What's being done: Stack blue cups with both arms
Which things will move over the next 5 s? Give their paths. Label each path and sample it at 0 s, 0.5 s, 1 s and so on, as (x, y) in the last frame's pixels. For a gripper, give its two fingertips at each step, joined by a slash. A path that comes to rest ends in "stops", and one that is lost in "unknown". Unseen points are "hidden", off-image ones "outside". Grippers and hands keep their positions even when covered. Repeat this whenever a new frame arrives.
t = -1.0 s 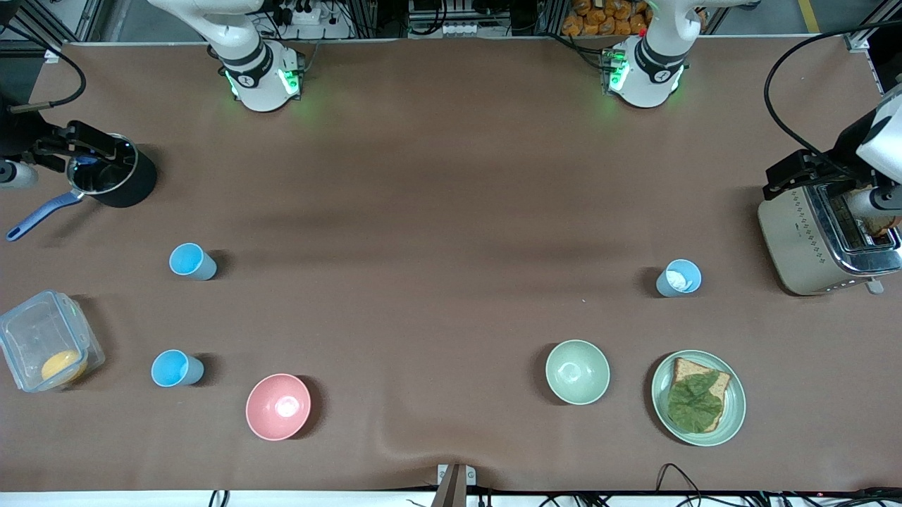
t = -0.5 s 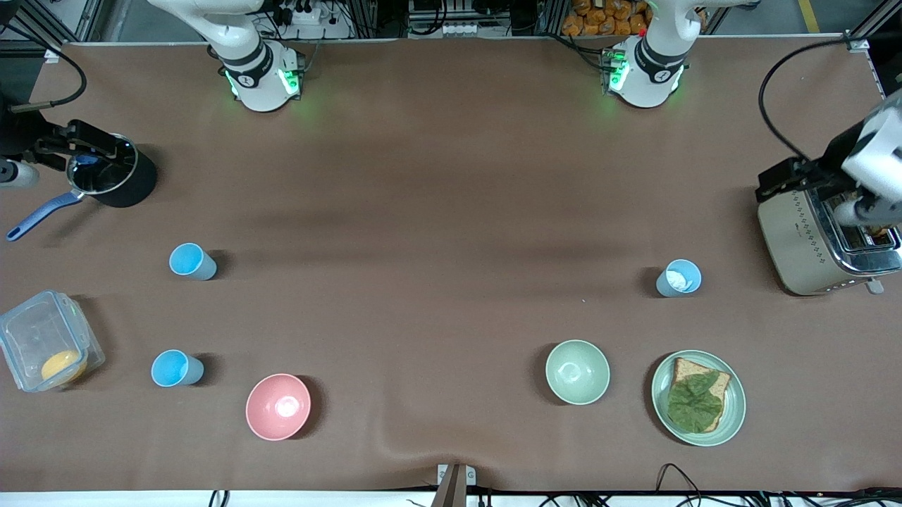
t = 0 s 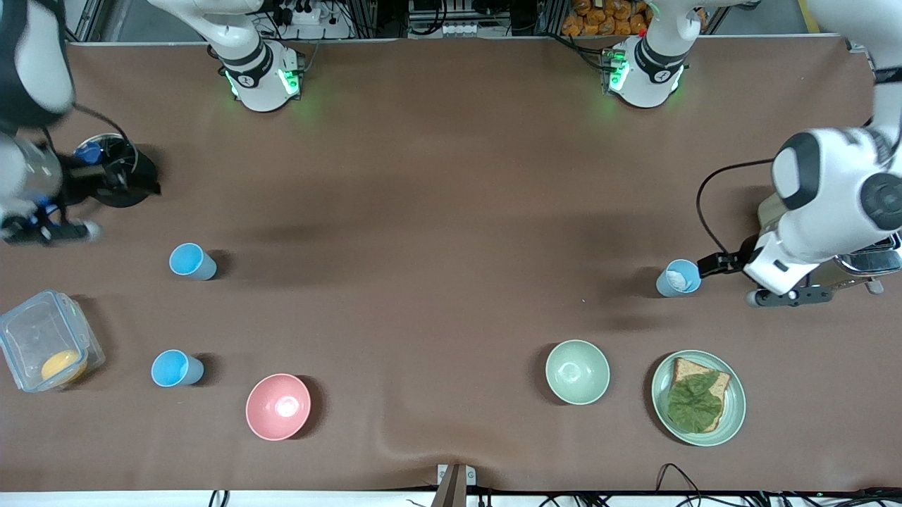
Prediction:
blue cup: (193, 262) (193, 262) (196, 265) (197, 263) (202, 253) (250, 241) (328, 227) (410, 212) (432, 218) stops
pale blue cup: (678, 279) (678, 279) (669, 284) (618, 282) (499, 249) (441, 228) (433, 225) stops
robot's left gripper: (703, 274)/(745, 271) (681, 274)/(717, 272) (687, 275)/(695, 274) (641, 291)/(643, 291) (496, 245)/(498, 245) (448, 225)/(450, 225) (437, 229)/(468, 222) (576, 225)/(622, 209) (690, 233)/(740, 219) (694, 219)/(745, 205) (730, 196)/(787, 185)
robot's right gripper: (112, 194)/(158, 190) (148, 260)/(188, 257) (158, 274)/(192, 268) (182, 268)/(191, 266) (183, 256)/(185, 256) (234, 244)/(235, 244) (332, 223)/(333, 223) (397, 211)/(398, 212) (415, 209)/(420, 210) (322, 220)/(357, 226) (196, 210)/(242, 208)

